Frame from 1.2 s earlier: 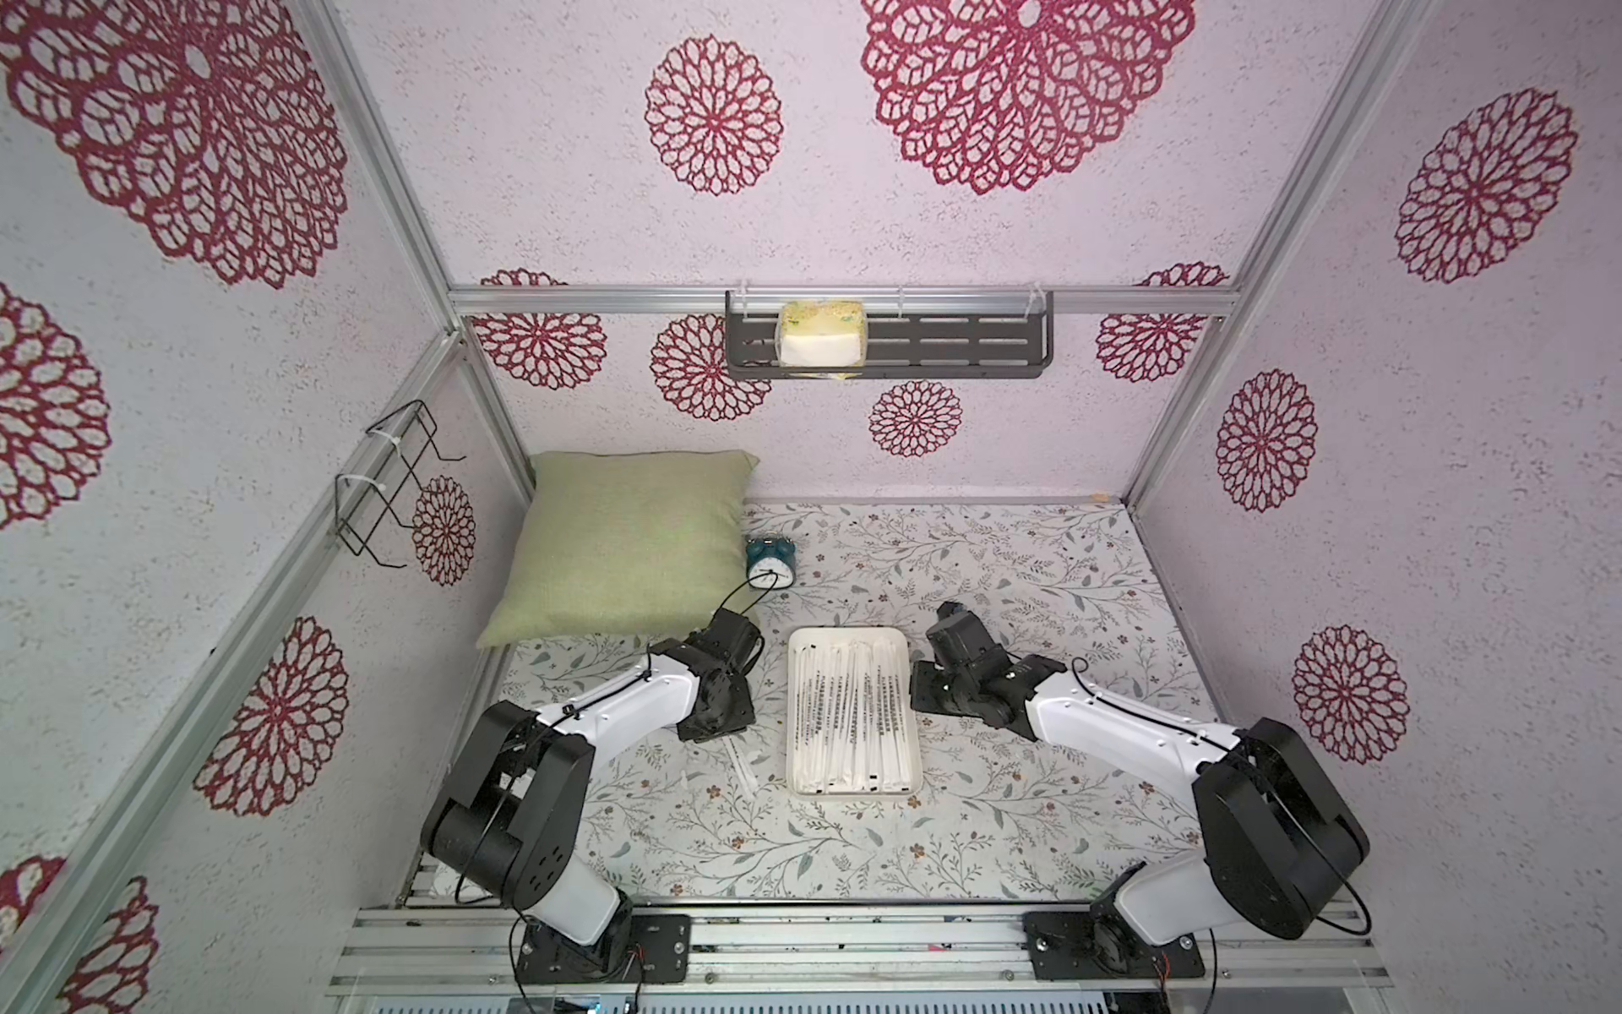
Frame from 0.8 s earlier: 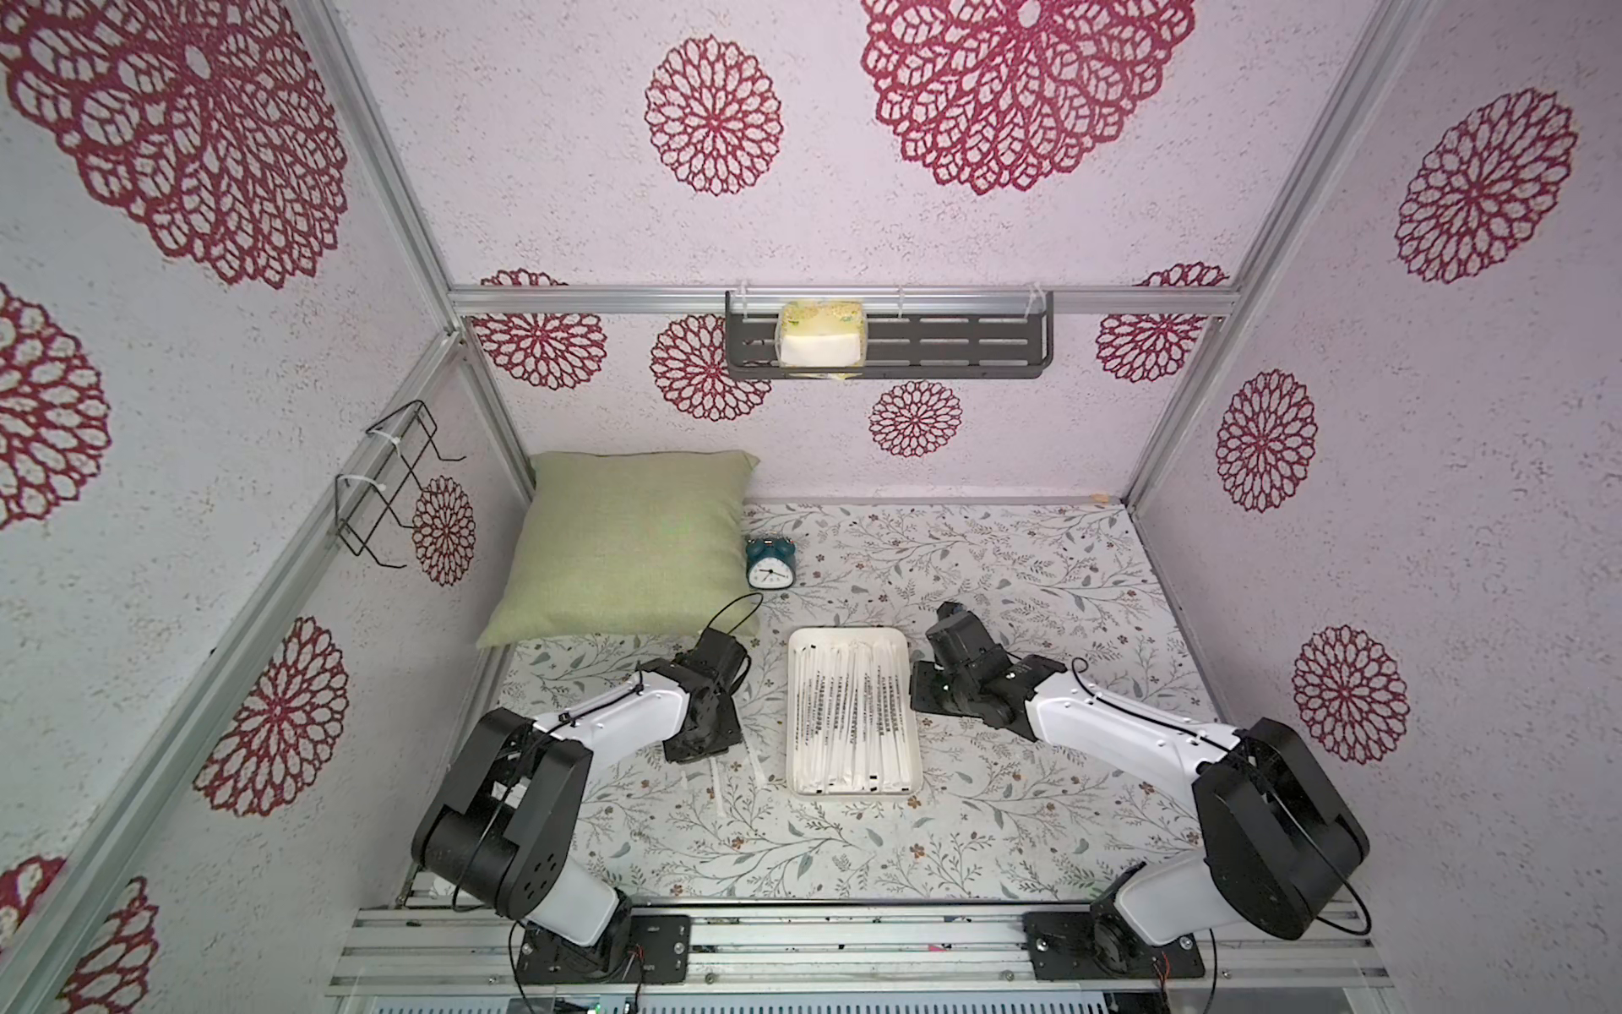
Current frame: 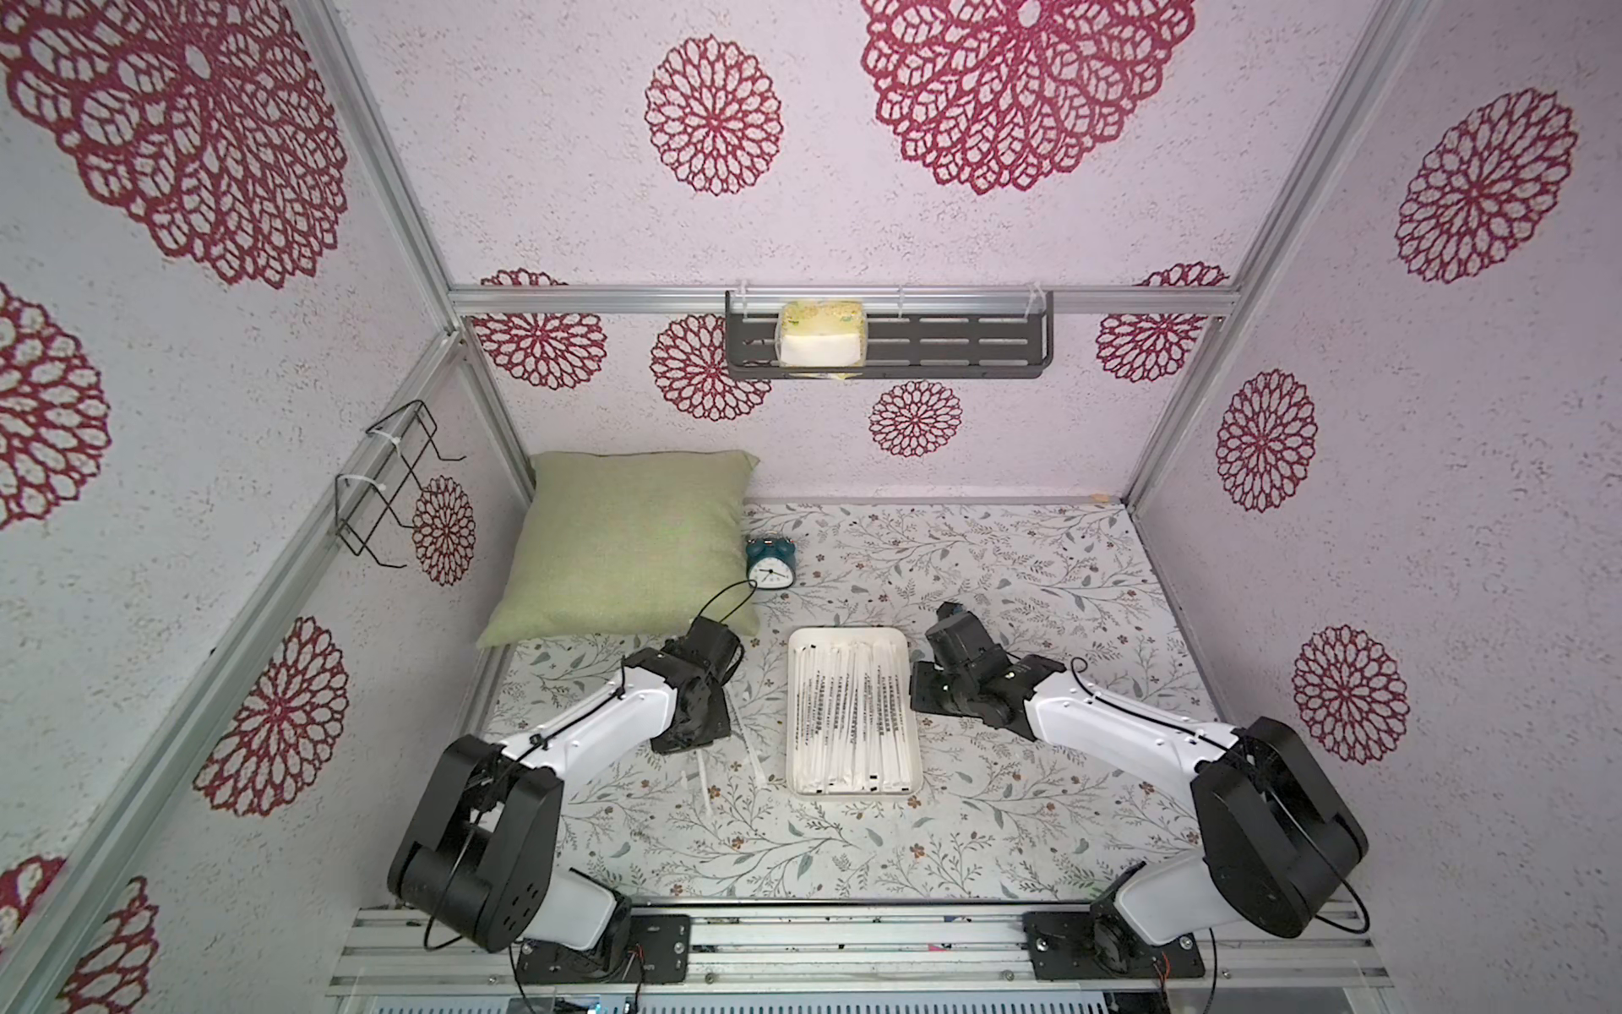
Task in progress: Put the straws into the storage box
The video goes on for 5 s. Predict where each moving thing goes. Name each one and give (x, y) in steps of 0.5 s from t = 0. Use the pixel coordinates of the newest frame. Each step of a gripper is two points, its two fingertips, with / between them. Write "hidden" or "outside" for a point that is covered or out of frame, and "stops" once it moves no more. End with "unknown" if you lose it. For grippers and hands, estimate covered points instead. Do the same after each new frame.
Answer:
white wrapped straw: (705, 778) (763, 752) (821, 725) stops
white wrapped straw: (753, 755) (753, 755) (753, 755) (746, 743) (749, 754) (767, 745) (859, 708) (879, 725) stops
robot's left gripper: (695, 735)/(699, 735) (820, 670)/(823, 671) (813, 703)/(823, 703) (740, 687)/(767, 682) (726, 714)/(750, 709) (727, 723)/(729, 723) (890, 667)/(891, 667) (894, 708)/(896, 708) (892, 706)/(906, 705) (847, 658)/(878, 659) (591, 657)/(655, 641)
robot's right gripper: (912, 688)/(923, 689) (924, 681)/(935, 682) (926, 677)/(936, 679) (926, 680)/(937, 682) (927, 682)/(937, 684) (947, 682)/(957, 685) (965, 673)/(976, 676) (965, 676)/(975, 679) (964, 676)/(974, 678) (964, 673)/(975, 675) (1037, 656)/(1104, 665)

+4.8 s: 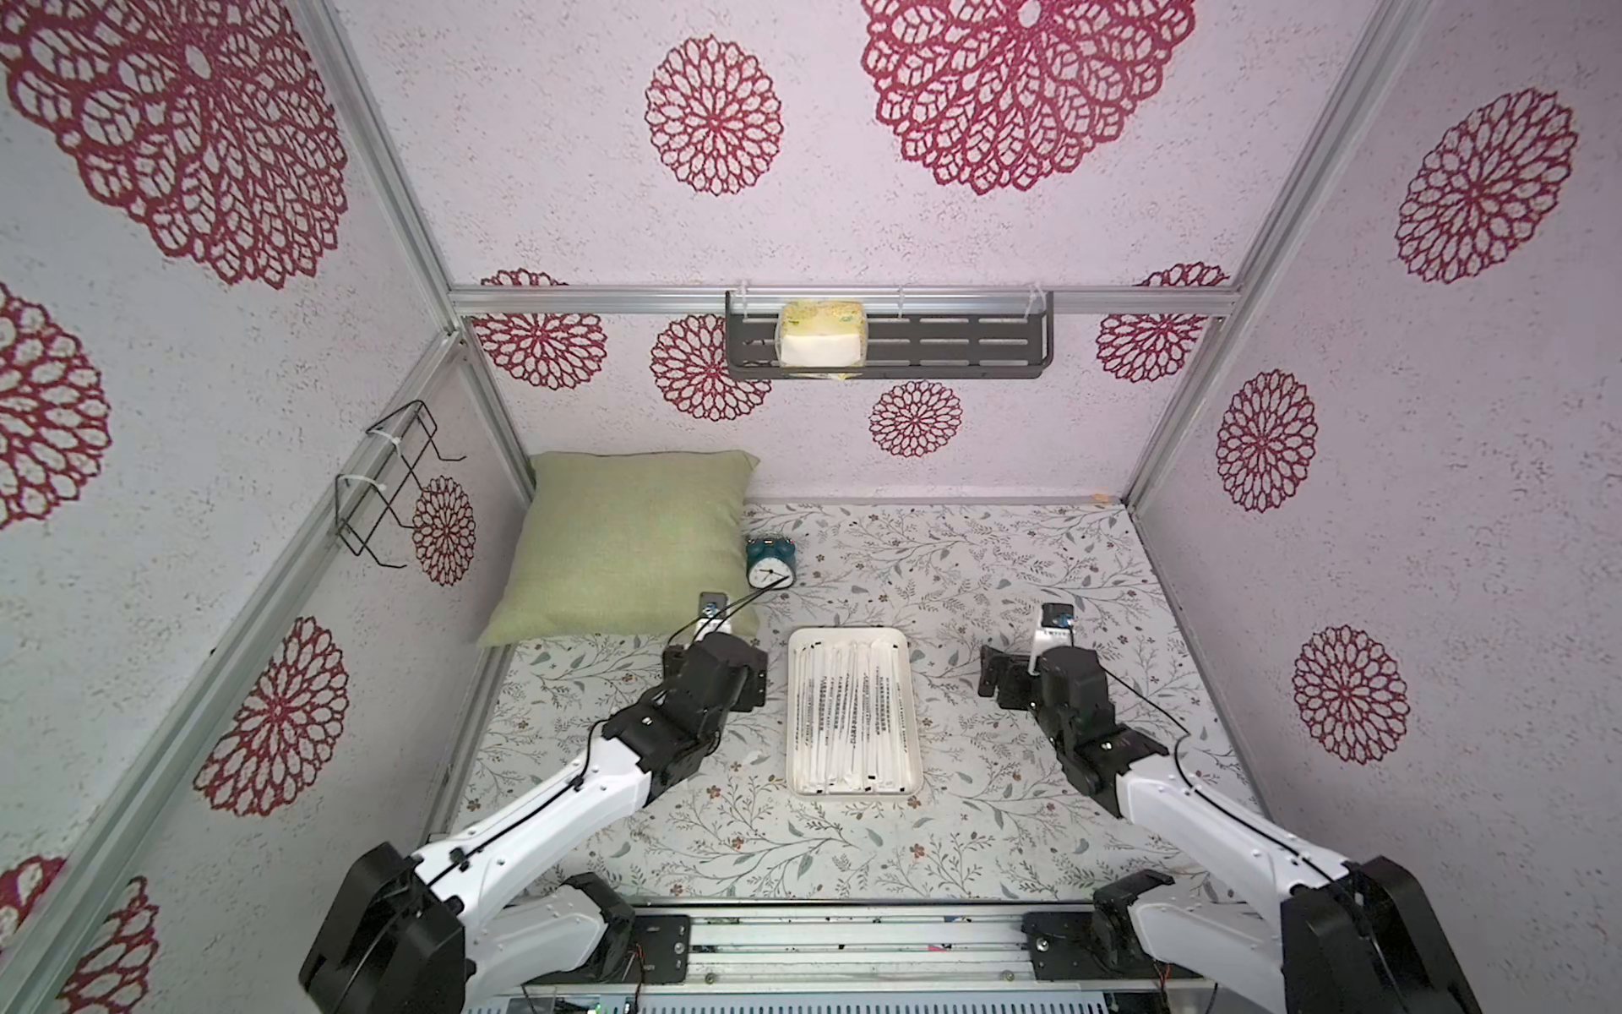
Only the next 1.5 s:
robot's left gripper: (696, 650)/(754, 653) (530, 666)/(592, 639) (550, 646)/(611, 626) (542, 639)/(604, 616)
robot's right gripper: (983, 652)/(1043, 656) (1051, 637)/(1119, 650) stops

